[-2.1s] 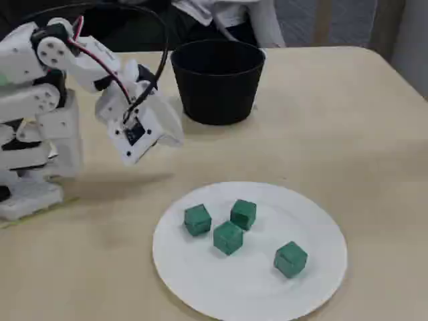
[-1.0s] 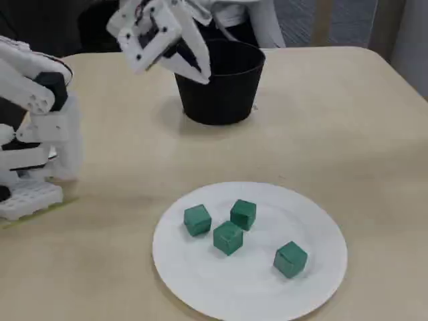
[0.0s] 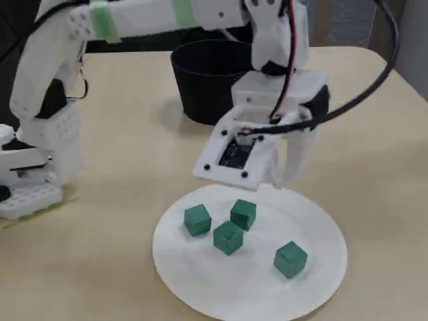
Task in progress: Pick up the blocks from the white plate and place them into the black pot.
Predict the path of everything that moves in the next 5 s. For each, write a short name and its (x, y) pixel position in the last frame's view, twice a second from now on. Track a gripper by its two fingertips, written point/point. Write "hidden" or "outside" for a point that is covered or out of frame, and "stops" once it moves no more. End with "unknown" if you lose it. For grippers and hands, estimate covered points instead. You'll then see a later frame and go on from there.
green block: (291, 259) (291, 259) (291, 259) (293, 259) (339, 171) (316, 81) (227, 27) (216, 36) hidden hidden hidden
gripper: (283, 186)/(283, 186) (263, 227)/(281, 237) (262, 241)/(300, 263) (286, 257)/(301, 267) (330, 220)/(347, 225) (297, 19)/(311, 8) (218, 39)/(225, 30) (212, 45)/(219, 36) (217, 53)/(229, 39) (260, 107)/(260, 107) (254, 178)/(254, 178)

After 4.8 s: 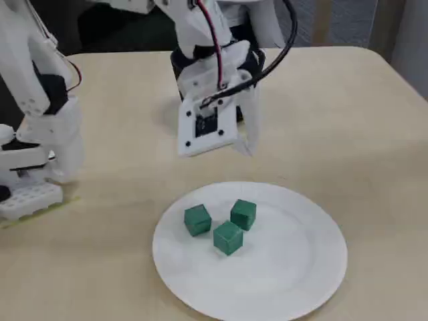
green block: (243, 215) (243, 215) (243, 216) (243, 216) (239, 214) (236, 210) (233, 207) (237, 206) stops
gripper: (253, 153)/(253, 153) (248, 203)/(281, 203) (238, 216)/(282, 222) (234, 204)/(236, 204) (215, 178)/(216, 178) (194, 199)/(239, 211) (213, 216)/(214, 217) (235, 194)/(235, 194) (232, 200)/(263, 203) (235, 197)/(285, 201) (243, 207)/(300, 210)

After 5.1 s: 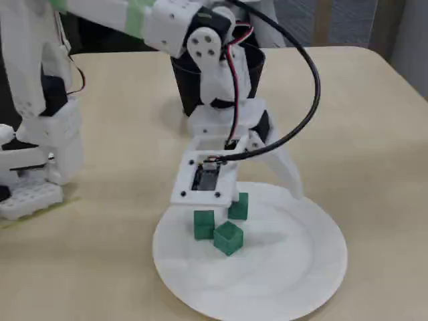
green block: (238, 206) (238, 206) (238, 206) (237, 206) (236, 193) (230, 124) (224, 55) hidden hidden hidden hidden
gripper: (240, 201)/(298, 204) (221, 187)/(277, 191) (228, 194)/(282, 195) (225, 207)/(276, 212) (231, 214)/(246, 216) (290, 74)/(302, 65) (227, 48)/(236, 40) (227, 68)/(251, 48) (259, 74)/(259, 74) (233, 164)/(233, 164) (194, 200)/(194, 200)

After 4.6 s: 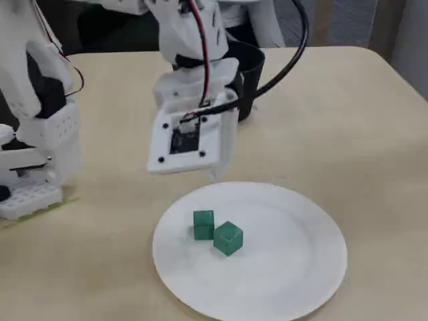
green block: (228, 238) (231, 235) (234, 232) (237, 229) (244, 229) (245, 229) (251, 219) (281, 96) (235, 24) (210, 28) hidden
gripper: (217, 177)/(217, 177) (189, 206)/(189, 206) (211, 227)/(211, 227) (204, 230)/(245, 223) (204, 228)/(254, 219) (210, 227)/(244, 222) (223, 235)/(239, 233) (287, 102)/(303, 93) (229, 29)/(238, 21) (198, 39)/(206, 32) (222, 54)/(243, 38)

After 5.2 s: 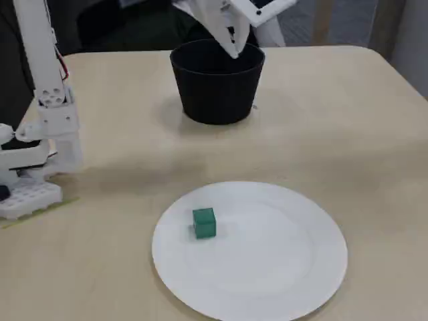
green block: (205, 223) (205, 223) (205, 223) (205, 223) (205, 223) (205, 223) hidden (270, 90) (237, 33) hidden hidden
gripper: (243, 59)/(244, 58) (189, 171)/(189, 171) (187, 191)/(187, 191) (189, 210)/(189, 210) (186, 214)/(225, 210) (176, 216)/(226, 213) (184, 226)/(199, 225) (256, 132)/(272, 125) (230, 34)/(240, 25) (227, 34)/(235, 25) (221, 38)/(231, 28)

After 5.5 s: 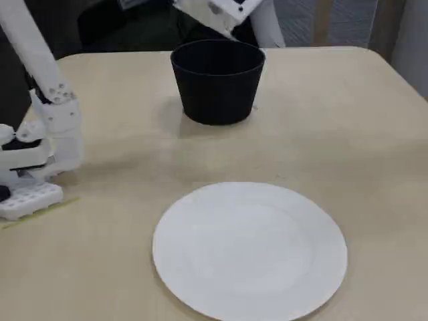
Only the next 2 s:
gripper: (239, 33)/(239, 33) (228, 78)/(228, 78) (204, 115)/(204, 115) (191, 144)/(191, 144) (190, 148)/(190, 148)

